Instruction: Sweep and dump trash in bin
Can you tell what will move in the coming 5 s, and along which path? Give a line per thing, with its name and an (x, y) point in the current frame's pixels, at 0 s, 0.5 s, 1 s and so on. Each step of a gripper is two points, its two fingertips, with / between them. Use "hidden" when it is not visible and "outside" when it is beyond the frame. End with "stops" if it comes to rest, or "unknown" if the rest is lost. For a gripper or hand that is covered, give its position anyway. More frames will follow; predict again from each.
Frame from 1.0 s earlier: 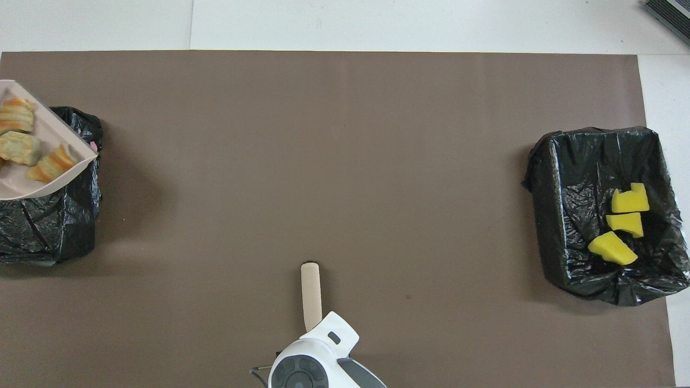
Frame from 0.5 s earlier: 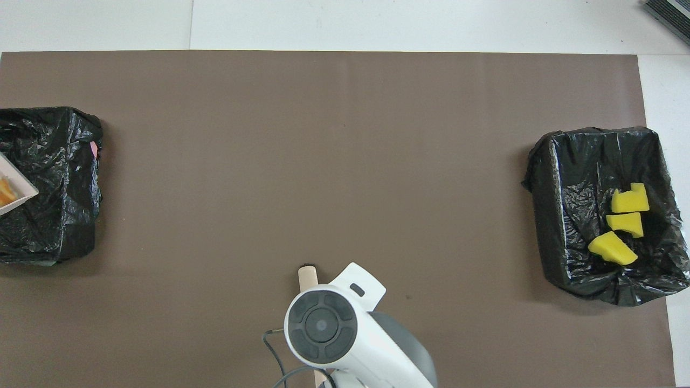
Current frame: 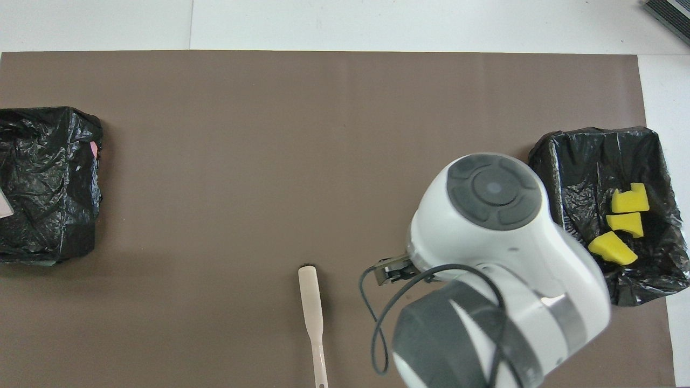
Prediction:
beige dustpan: (0, 205) hidden hidden (30, 106) (125, 117) (255, 148) (297, 171) (316, 181) stops
robot's left gripper: outside outside outside outside (96, 191)/(78, 185) (282, 212)/(267, 213) (322, 234)/(308, 235) (321, 229)/(296, 229) (244, 206)/(197, 203) (145, 209)/(94, 202) (69, 206)/(6, 201)
robot's right gripper: (445, 260)/(395, 275) (560, 202)/(511, 221) (649, 179)/(594, 185) (661, 181)/(603, 182) stops

